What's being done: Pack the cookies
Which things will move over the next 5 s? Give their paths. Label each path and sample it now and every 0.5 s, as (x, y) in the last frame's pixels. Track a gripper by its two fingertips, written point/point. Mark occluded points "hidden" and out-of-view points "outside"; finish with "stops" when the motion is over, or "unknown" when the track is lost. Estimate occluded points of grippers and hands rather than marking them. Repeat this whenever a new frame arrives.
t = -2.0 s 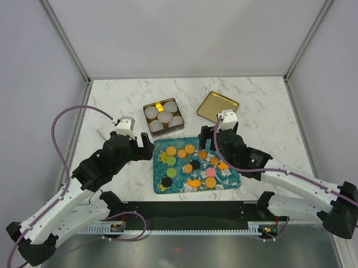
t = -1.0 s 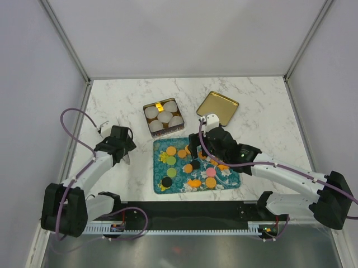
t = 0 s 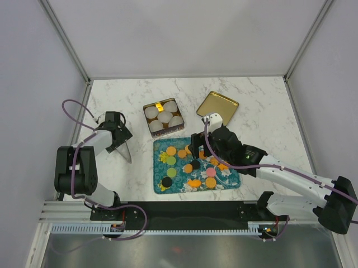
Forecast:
metal tongs: (120, 142) (121, 140) (126, 133) (133, 133) (147, 147) (158, 159) (166, 161) (168, 162) stops
robot's left gripper: (114, 148)/(127, 138) (115, 148)/(126, 141) (121, 139)/(132, 133) (126, 134)/(137, 131) (142, 148)/(151, 149) (153, 160)/(162, 162) (161, 162)/(169, 166) stops
robot's right gripper: (189, 147)/(206, 139) (188, 148)/(206, 140) (189, 147)/(207, 139) (190, 141)/(208, 133) (201, 132)/(222, 127) (207, 135)/(228, 132) (209, 138)/(229, 134) (209, 138)/(230, 134) stops

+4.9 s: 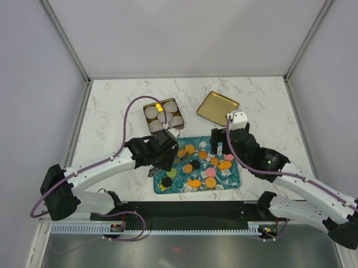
metal tongs: (169, 162) (169, 156) (166, 132) (165, 115) (166, 114) (167, 116) (170, 130) (173, 146) (175, 151) (177, 155) (178, 154)
round orange cookie: (182, 154) (182, 147) (176, 118) (171, 107) hidden hidden hidden (172, 108) stops
robot's left gripper: (162, 162)/(171, 166) (165, 158)/(172, 161) (159, 127)/(166, 128) (157, 116)/(164, 116) (161, 115)/(167, 115) (160, 114)/(169, 114) (160, 109)/(170, 110) (167, 147)/(177, 151) (169, 154)/(180, 158) (171, 156)/(181, 161) (172, 157)/(180, 160)

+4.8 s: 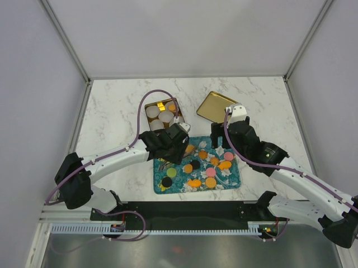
metal tongs: (178, 157) (179, 150) (170, 134) (154, 117) (148, 116) (148, 115) (153, 118) (159, 140) (161, 155) (161, 158) (161, 159)
round orange cookie: (190, 149) (191, 140) (181, 122) (167, 106) hidden hidden hidden (153, 113) stops
robot's left gripper: (172, 157)/(181, 160) (173, 153)/(181, 156) (166, 133)/(174, 134) (148, 118)/(156, 118) (143, 117)/(151, 117) (142, 117)/(152, 117) (146, 116)/(156, 116) (154, 146)/(164, 148) (154, 157)/(165, 159) (154, 159)/(165, 162) (155, 161)/(164, 164)

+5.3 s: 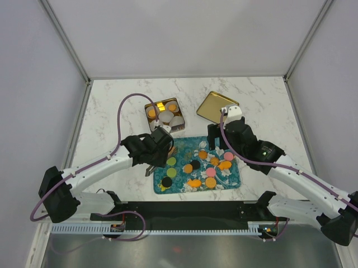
metal tongs: (162, 159) (165, 142) (158, 120) (160, 122) (160, 128) (160, 147) (160, 165) (159, 169) (159, 171) (159, 172) (163, 160)
round orange cookie: (171, 150) (174, 129) (164, 111) hidden (166, 118) stops
round green cookie: (171, 161) (171, 161) (171, 161) (171, 161) (171, 161) (171, 161) (171, 161) (171, 161) (171, 161) (170, 161) (172, 149)
robot's left gripper: (156, 161)/(164, 163) (160, 140)/(168, 141) (152, 122)/(160, 123) (155, 123)/(163, 124) (154, 122)/(164, 123) (159, 131)/(169, 133) (155, 164)/(166, 167) (152, 168)/(164, 171) (153, 170)/(164, 173) (154, 172)/(163, 174) (159, 162)/(167, 164)

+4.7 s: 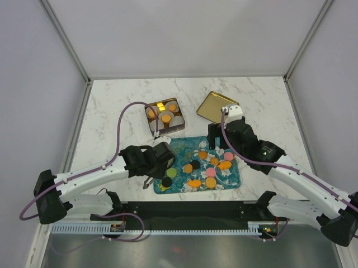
metal tongs: (159, 171) (165, 153) (167, 137) (170, 125) (170, 126) (170, 125) (170, 140) (171, 168) (172, 176) (172, 176) (171, 171)
round green cookie: (170, 161) (174, 141) hidden hidden hidden hidden (177, 122) stops
robot's left gripper: (155, 171)/(163, 173) (160, 152)/(168, 154) (160, 124)/(168, 125) (165, 127)/(173, 128) (165, 126)/(173, 128) (164, 126)/(174, 128) (164, 130)/(174, 133) (165, 169)/(175, 174) (165, 176)/(176, 180) (167, 176)/(175, 180) (167, 171)/(174, 174)

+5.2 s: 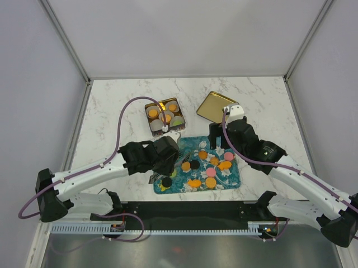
metal tongs: (170, 167) (171, 166) (170, 172) (168, 172) (166, 172) (167, 173) (167, 173) (165, 173) (164, 153) (154, 131) (152, 129)
round orange cookie: (186, 166) (186, 166) (186, 165) (184, 164) (183, 164) (183, 165) (183, 165) (181, 164) (177, 141) (161, 122) hidden
robot's left gripper: (165, 167)/(173, 170) (163, 165)/(174, 170) (163, 169)/(174, 174) (161, 171)/(171, 175) (159, 171)/(169, 175) (161, 172)/(171, 177) (162, 173)/(170, 177) (161, 173)/(168, 176) (160, 154)/(167, 157) (149, 131)/(155, 132) (147, 130)/(154, 131)

